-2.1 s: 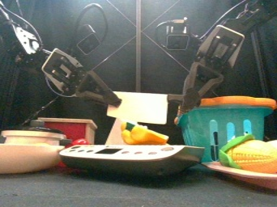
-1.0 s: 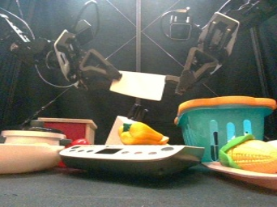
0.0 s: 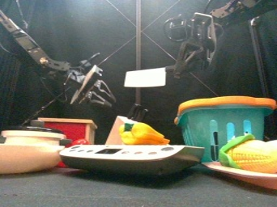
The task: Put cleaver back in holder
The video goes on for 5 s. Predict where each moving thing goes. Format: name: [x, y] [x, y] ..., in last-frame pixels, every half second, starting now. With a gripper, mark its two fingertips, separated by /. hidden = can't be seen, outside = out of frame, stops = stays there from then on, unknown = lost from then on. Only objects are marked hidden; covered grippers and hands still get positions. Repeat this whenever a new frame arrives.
toy cleaver with black handle: [149, 76] [155, 86] [151, 94] [150, 96] [150, 95] [152, 93] [151, 98] [147, 100] stops
robot's left gripper: [105, 101]/[113, 92] [115, 121]/[124, 114] [114, 125]/[124, 118] [115, 127]/[125, 120] [115, 128]/[125, 121] [111, 131]/[122, 125] stops
robot's right gripper: [177, 67]/[178, 71] [178, 75]/[180, 79] [174, 80]/[176, 84] [171, 82]/[173, 86] [168, 75]/[170, 79] [167, 73]/[170, 76] [167, 77]/[170, 80] [162, 79]/[165, 82] stops

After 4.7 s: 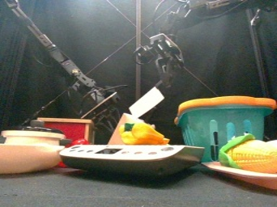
toy cleaver with black handle: [148, 100] [148, 100] [148, 100] [149, 101] [148, 102] [146, 103] [147, 104] [149, 109] [150, 111] stops
robot's right gripper: [164, 79]/[166, 82] [163, 78]/[166, 81] [164, 78]/[166, 81] [164, 79]/[167, 81] [164, 79]/[167, 82] [161, 82]/[164, 85] [162, 82]/[167, 86] [160, 81]/[167, 88] [157, 81]/[164, 87] [168, 91]/[175, 97] [170, 94]/[177, 100]

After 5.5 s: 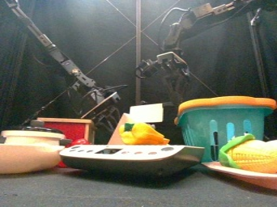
toy cleaver with black handle: [151, 112] [153, 103] [155, 95] [155, 94] [155, 99] [154, 102] [153, 104] [151, 105] [150, 108] [150, 111] [148, 112]
robot's right gripper: [173, 98]/[177, 102] [173, 90]/[178, 94] [176, 75]/[181, 79] [166, 70]/[171, 76] [171, 76]/[175, 81] [171, 79]/[176, 84] [172, 82]/[175, 86] [167, 82]/[171, 87] [166, 83]/[170, 88] [160, 82]/[166, 87] [158, 84]/[163, 89]

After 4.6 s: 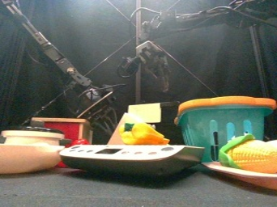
toy cleaver with black handle: [150, 112] [148, 112] [148, 112] [148, 112] [148, 112] [148, 112] [148, 112] [148, 112] [149, 110] [152, 98] [157, 84]
robot's left gripper: [106, 133]/[116, 128] [106, 132]/[116, 127] [106, 116]/[115, 109] [106, 123]/[115, 117] [109, 125]/[117, 120] [111, 127]/[119, 123] [111, 128]/[119, 123] [111, 128]/[119, 124] [112, 129]/[120, 125] [114, 129]/[122, 125] [118, 132]/[127, 128]
robot's right gripper: [158, 82]/[164, 87] [162, 85]/[167, 90] [175, 71]/[180, 77] [170, 60]/[173, 71] [172, 79]/[181, 91] [170, 88]/[178, 97] [168, 96]/[176, 102] [171, 99]/[176, 103] [171, 98]/[175, 101] [177, 79]/[179, 81] [182, 60]/[185, 64]

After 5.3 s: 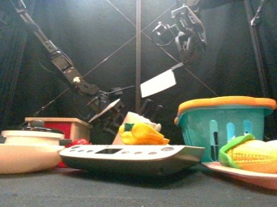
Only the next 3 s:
toy cleaver with black handle: [161, 81] [164, 93] [163, 97] [162, 101] [157, 100] stops
robot's right gripper: [181, 58]/[184, 62] [183, 67]/[186, 71] [181, 74]/[184, 77] [179, 74]/[182, 77] [172, 73]/[175, 76] [172, 72]/[175, 75] [165, 73]/[168, 75]

